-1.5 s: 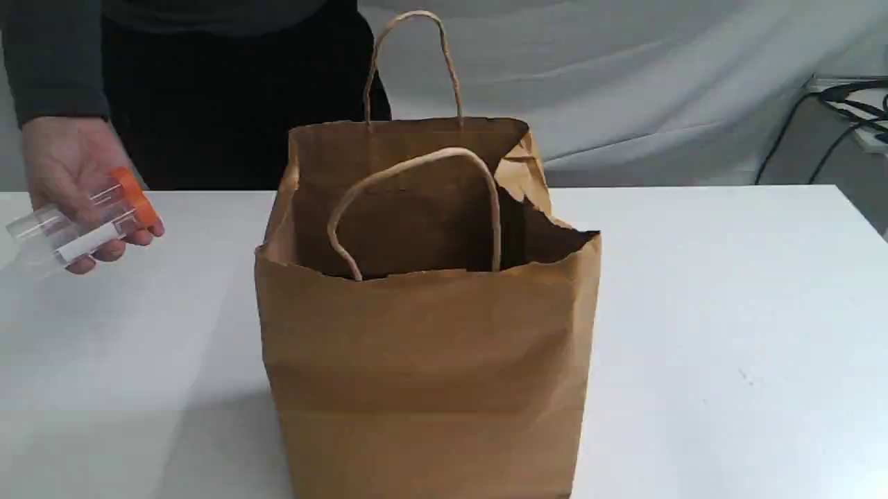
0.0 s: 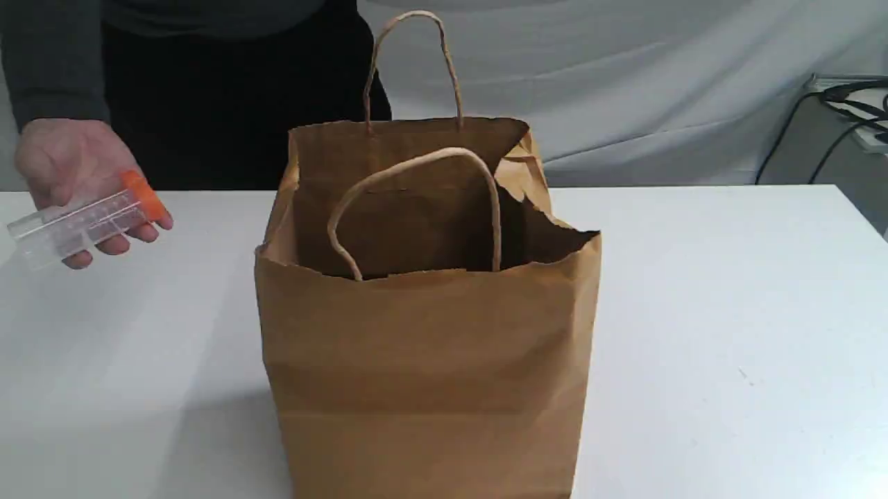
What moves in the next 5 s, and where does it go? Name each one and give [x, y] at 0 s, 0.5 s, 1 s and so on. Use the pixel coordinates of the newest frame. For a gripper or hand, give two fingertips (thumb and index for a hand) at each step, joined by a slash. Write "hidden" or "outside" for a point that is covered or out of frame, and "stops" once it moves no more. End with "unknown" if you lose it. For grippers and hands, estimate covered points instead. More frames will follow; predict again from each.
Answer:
clear tube with orange cap: [87, 222] [89, 223] [90, 225] [90, 226] [80, 227] [72, 231] [74, 233] [89, 229] [84, 224] [86, 221] [91, 214]
left gripper: outside outside outside outside outside outside outside outside [316, 90]/[280, 105] [342, 115]/[314, 125] [345, 120]/[323, 128]
right gripper: outside outside outside [468, 118]/[445, 187] [441, 169]/[442, 197] [436, 179]/[441, 200] [450, 186]/[455, 207] [450, 191]/[457, 212] [450, 209]/[457, 229] [450, 212]/[457, 233] outside
hand on the left: [47, 211]/[75, 263] [52, 209]/[77, 265] [57, 208]/[79, 267] [58, 208]/[78, 269] [43, 214]/[66, 270] [36, 209]/[55, 273] [36, 212]/[57, 276] [54, 207]/[75, 270] [49, 207]/[70, 265] [49, 204]/[72, 262] [55, 200]/[77, 255]

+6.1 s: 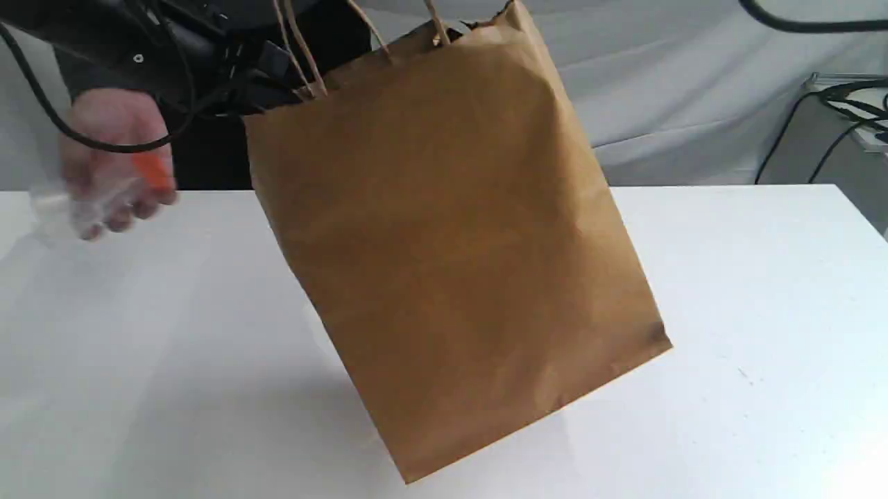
brown paper bag: [447, 233] [427, 225] [417, 233] [422, 238] [426, 256] [431, 275] [441, 290] [444, 292] [466, 294] [494, 294] [495, 294]
left gripper: [308, 94]/[297, 105] [273, 86]/[262, 100] [274, 88]/[263, 100] [304, 76]/[292, 87] [329, 91]/[319, 101] [345, 116]/[335, 126] [363, 132]/[352, 141] [361, 136]/[347, 146] [298, 80]/[286, 97] [261, 39]/[247, 54] [244, 36]/[230, 51]
right gripper: outside outside outside [419, 33]/[426, 58] [442, 96]/[446, 120] [457, 138]/[460, 161] [459, 139]/[462, 162] [459, 139]/[462, 162] [459, 139]/[462, 162] [447, 146]/[450, 169] [452, 119]/[455, 146]
hand on the left: [78, 193]/[89, 234] outside [108, 157]/[86, 166] [127, 172]/[104, 179] [140, 184]/[117, 187] stops

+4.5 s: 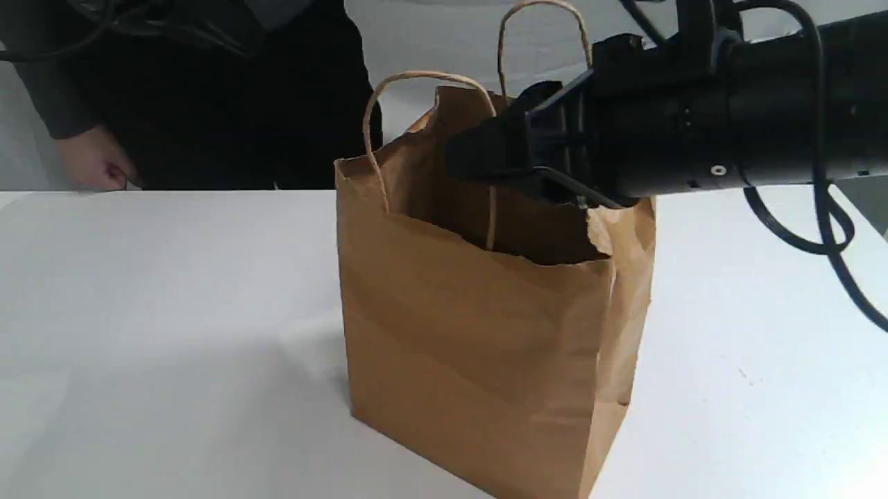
right gripper: [447, 146]/[450, 169] [452, 119]/[455, 146] [652, 39]/[659, 72] [851, 28]/[845, 55] [805, 228]/[798, 256] [811, 220]/[802, 249] [812, 219]/[803, 249] outside outside outside outside
hand on the left: [137, 182]/[118, 186] [140, 182]/[118, 186] [142, 180]/[118, 187] [105, 111]/[107, 133] [115, 105]/[122, 132] outside [98, 33]/[101, 20] [139, 24]/[141, 48] [208, 73]/[201, 93] outside outside
hand on the right: outside outside [379, 60]/[397, 79] [369, 24]/[370, 36] [365, 19]/[366, 32] outside outside outside [470, 22]/[480, 32] [495, 21]/[497, 38] [487, 19]/[488, 39]

